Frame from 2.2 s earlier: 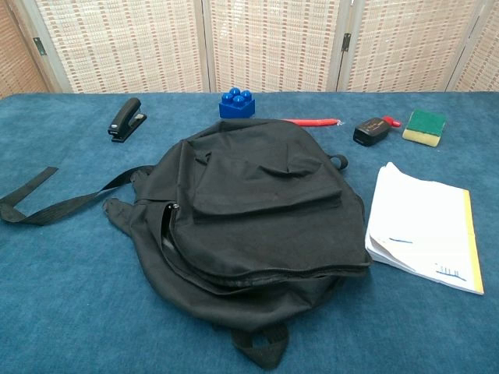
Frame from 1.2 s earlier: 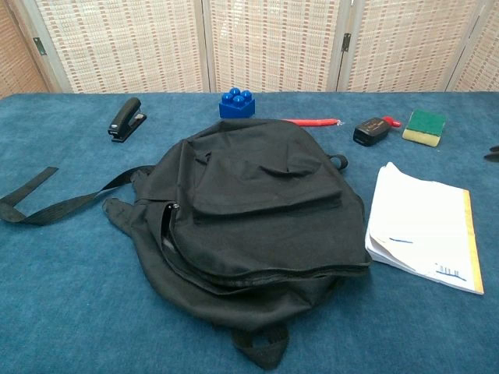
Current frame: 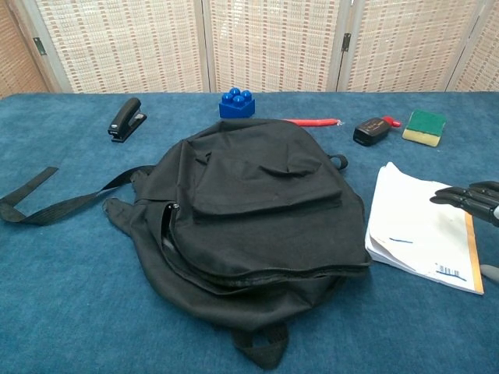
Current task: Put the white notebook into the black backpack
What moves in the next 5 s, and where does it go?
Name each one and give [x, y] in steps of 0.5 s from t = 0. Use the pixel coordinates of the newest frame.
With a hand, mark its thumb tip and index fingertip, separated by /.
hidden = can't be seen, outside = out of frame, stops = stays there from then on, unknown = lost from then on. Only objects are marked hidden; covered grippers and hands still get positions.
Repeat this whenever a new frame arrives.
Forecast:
white notebook: [423, 226] [418, 223] [405, 216] [386, 209] [378, 207] [375, 205] [379, 204] [388, 205] [454, 161] [479, 104] [485, 122]
left robot hand: outside outside outside outside outside outside outside outside [0, 152]/[28, 85] [94, 205]/[157, 130] [181, 271]/[250, 204]
right robot hand: [481, 269]/[430, 199] [474, 266]/[422, 197] [457, 250]/[410, 185] [435, 235]/[389, 178] [422, 233]/[374, 182] [416, 228]/[380, 195] [422, 226]/[399, 208] [435, 226]/[421, 217] [497, 143]/[497, 127] outside outside

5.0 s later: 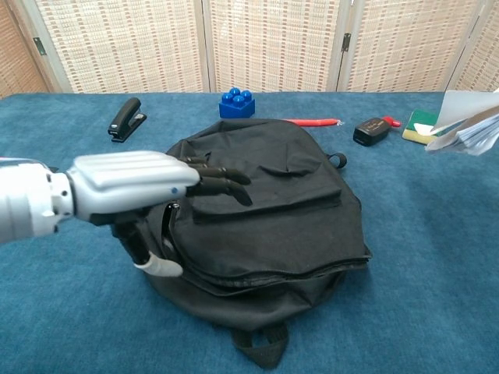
white notebook: [485, 122] [482, 136] [482, 139] [474, 107] [437, 79] [299, 136] [236, 186] [245, 238] [250, 230] [241, 213] [237, 209]
black backpack: [246, 223] [246, 223] [246, 222] [247, 218] [249, 200] [249, 196] [248, 196] stops
left robot hand: [181, 271]/[250, 204] [223, 285]/[274, 228] [237, 244]/[252, 224] [242, 161]/[242, 145] [235, 85]/[234, 71] [234, 73]/[232, 60] [228, 74]/[227, 61] [220, 75]/[219, 62] [215, 72]/[215, 59] [212, 73]/[212, 59] [209, 74]/[210, 60]
right robot hand: outside outside outside outside outside [365, 92]/[354, 76] [293, 148]/[288, 136] [301, 214]/[291, 200] [299, 218]/[288, 206] [286, 199]/[274, 188] [279, 195]/[263, 177]

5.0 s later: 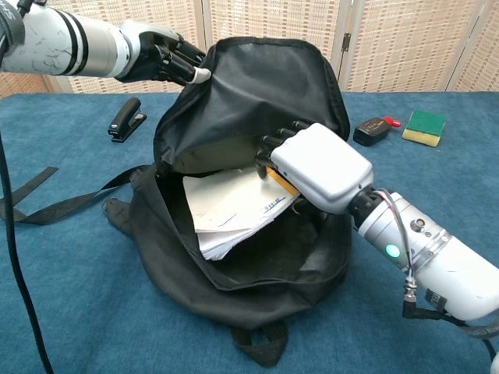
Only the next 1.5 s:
white notebook: [237, 209] [243, 217] hidden hidden
black backpack: [245, 195] [246, 199] [247, 217] [247, 221]
left robot hand: [209, 74]/[210, 60] [208, 81]/[211, 69] [188, 100]/[204, 69] [75, 90]/[89, 46]
right robot hand: [279, 195]/[263, 177] [310, 210]/[262, 120] [448, 214]/[388, 107] outside

